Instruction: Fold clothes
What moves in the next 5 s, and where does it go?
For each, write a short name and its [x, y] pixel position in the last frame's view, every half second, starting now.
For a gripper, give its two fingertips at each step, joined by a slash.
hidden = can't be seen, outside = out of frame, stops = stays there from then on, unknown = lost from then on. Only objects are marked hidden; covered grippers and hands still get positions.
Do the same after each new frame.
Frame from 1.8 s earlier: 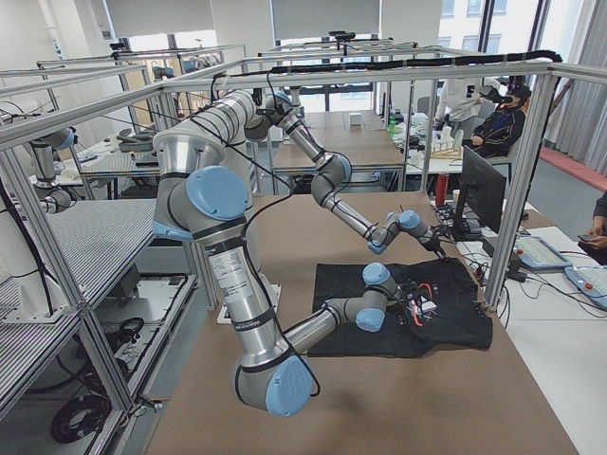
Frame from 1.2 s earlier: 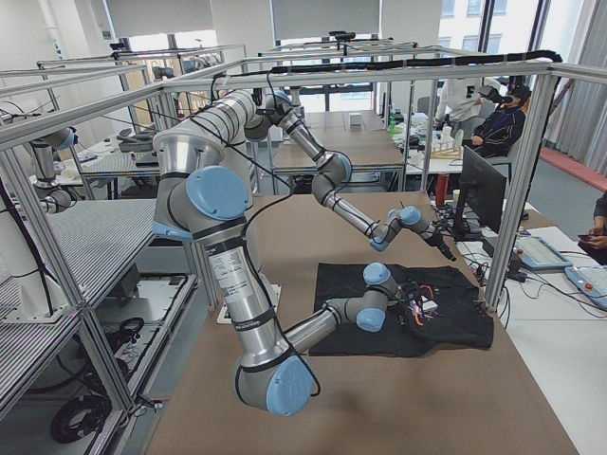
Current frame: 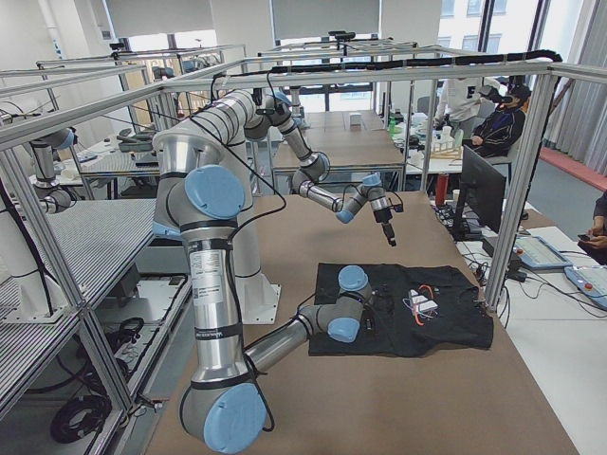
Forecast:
left gripper: [372, 335]/[375, 327] [358, 342]/[360, 334] [344, 349]/[346, 342] [332, 356]/[334, 348] [333, 357]/[334, 350] [332, 358]/[334, 350] [328, 357]/[330, 350] [324, 356]/[326, 349] [321, 355]/[323, 349] stops
right gripper: [392, 246]/[396, 245] [374, 249]/[378, 247] [357, 251]/[360, 249] [342, 253]/[344, 250] [342, 254]/[344, 251] [342, 254]/[345, 251] [343, 255]/[345, 252] [343, 256]/[346, 253] [340, 258]/[343, 255] [334, 261]/[336, 258] [327, 263]/[329, 260]

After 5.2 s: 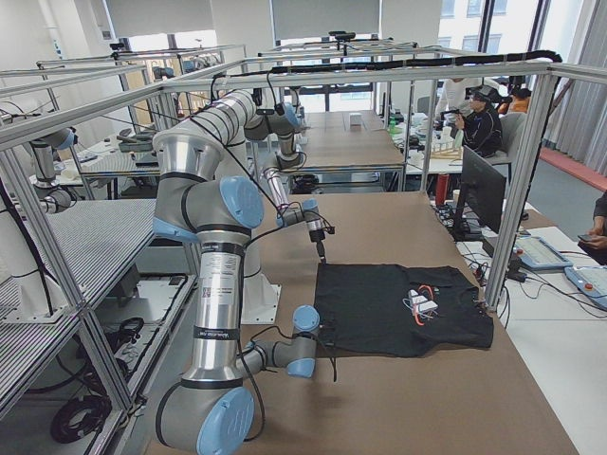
black printed T-shirt: [401, 310] [401, 310] [401, 310] [401, 310] [397, 309] [392, 308] [371, 307] [347, 305] [342, 307] [349, 312] [354, 312]
left gripper: [319, 352]/[320, 350] [319, 352]/[320, 350] [319, 352]/[320, 350] [319, 352]/[320, 350] [313, 337]/[314, 336] [306, 322]/[307, 320] [292, 306]/[293, 304] [276, 289]/[277, 287] [278, 292]/[279, 291] [290, 306]/[291, 304] [310, 313]/[311, 311]
right gripper: [323, 264]/[325, 262] [322, 264]/[324, 263] [320, 264]/[322, 264] [319, 264]/[321, 264] [320, 258]/[322, 257] [321, 251]/[323, 251] [313, 237]/[315, 237] [302, 220]/[304, 220] [305, 223]/[307, 223] [316, 236]/[318, 236] [330, 239]/[332, 239]

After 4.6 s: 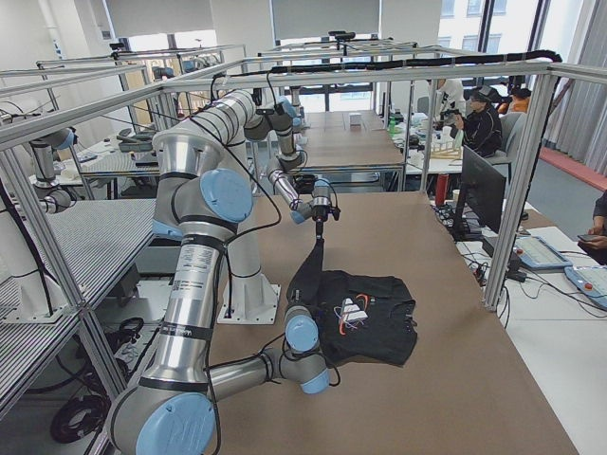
black printed T-shirt: [351, 313] [356, 312] [360, 311] [365, 310] [366, 311] [366, 312] [369, 314] [371, 315] [373, 316] [376, 318] [378, 321]
left gripper: [293, 310]/[294, 308] [316, 314]/[317, 312] [339, 317]/[340, 315] [362, 322]/[363, 320] [372, 327]/[373, 325] [381, 334]/[381, 332] [392, 344]/[393, 343] [404, 355]/[405, 353] [408, 358]/[409, 355] [409, 356]/[408, 349] [409, 353]/[407, 343]
right gripper: [319, 240]/[321, 240] [334, 239]/[336, 239] [350, 238]/[352, 237] [365, 238]/[367, 237] [374, 242]/[376, 241] [383, 245]/[385, 244] [389, 249]/[390, 248] [394, 253]/[396, 253] [395, 255]/[398, 253] [396, 254]/[402, 251] [397, 252]/[405, 248]

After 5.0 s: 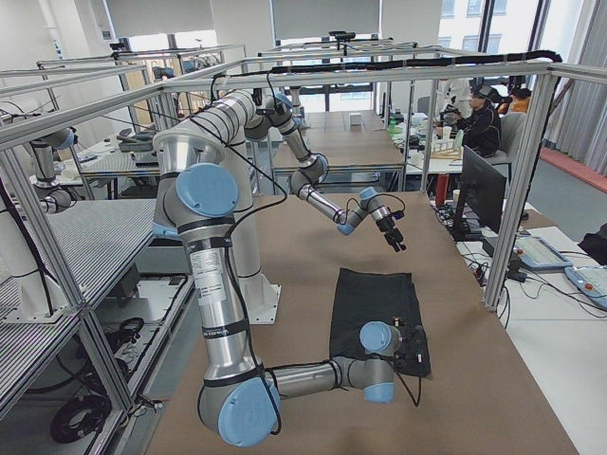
black printed T-shirt: [378, 321] [378, 321] [378, 321] [378, 321] [378, 321] [378, 321] [371, 320] [361, 318] [351, 316] [348, 316] [345, 316]
left gripper: [410, 353]/[408, 343] [388, 357]/[388, 348] [367, 362]/[367, 353] [345, 366]/[347, 358] [340, 366]/[342, 360] [337, 364]/[338, 362] [324, 351]/[325, 349] [307, 334]/[308, 332] [295, 321]/[296, 319] [321, 322]/[322, 318] [347, 323]/[348, 316]
right gripper: [397, 252]/[405, 248] [399, 249]/[407, 245] [401, 247]/[409, 242] [403, 244]/[411, 239] [403, 244]/[412, 239] [404, 244]/[412, 239] [405, 243]/[413, 239] [405, 243]/[413, 238] [404, 242]/[412, 238] [395, 241]/[403, 237] [386, 240]/[394, 236]

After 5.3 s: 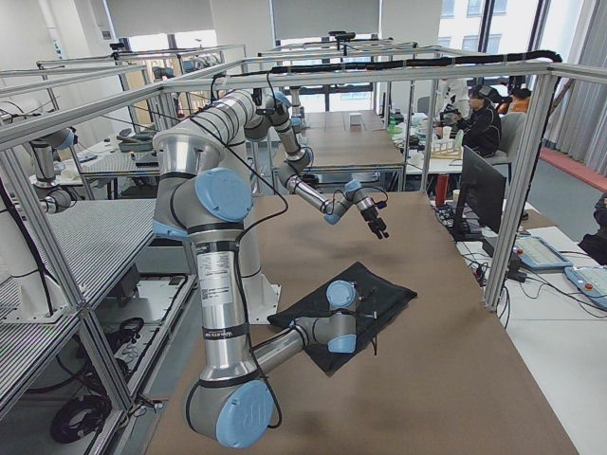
black printed T-shirt: [343, 316] [343, 316] [343, 316] [343, 316] [343, 316] [343, 316] [343, 316] [344, 314] [346, 312] [349, 310] [360, 309]
right gripper: [380, 239]/[388, 236] [367, 250]/[374, 247] [358, 259]/[364, 256] [355, 263]/[360, 260] [354, 264]/[359, 262] [354, 264]/[358, 263] [358, 264]/[360, 263] [360, 262]/[362, 261] [362, 259]/[364, 258] [368, 259]/[370, 258] [387, 262]/[389, 262]

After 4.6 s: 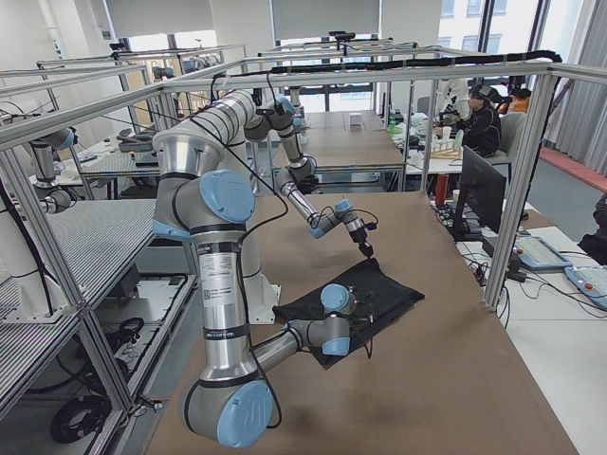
black printed T-shirt: [350, 310] [363, 308] [377, 307] [388, 305] stops
left gripper: [358, 327]/[359, 318] [356, 333]/[357, 324] [354, 338]/[356, 330] [355, 338]/[357, 329] [357, 336]/[359, 327] [362, 329]/[365, 322] [370, 318]/[374, 313] [393, 314]/[399, 311] [411, 314]/[418, 311] [424, 315]/[432, 312] [434, 316]/[442, 313]
right gripper: [370, 259]/[372, 258] [393, 264]/[395, 263] [415, 268]/[417, 267] [427, 266]/[430, 266] [438, 260]/[442, 259] [439, 252]/[446, 251] [430, 242]/[440, 242] [421, 238]/[431, 239] [418, 236]/[426, 237] stops

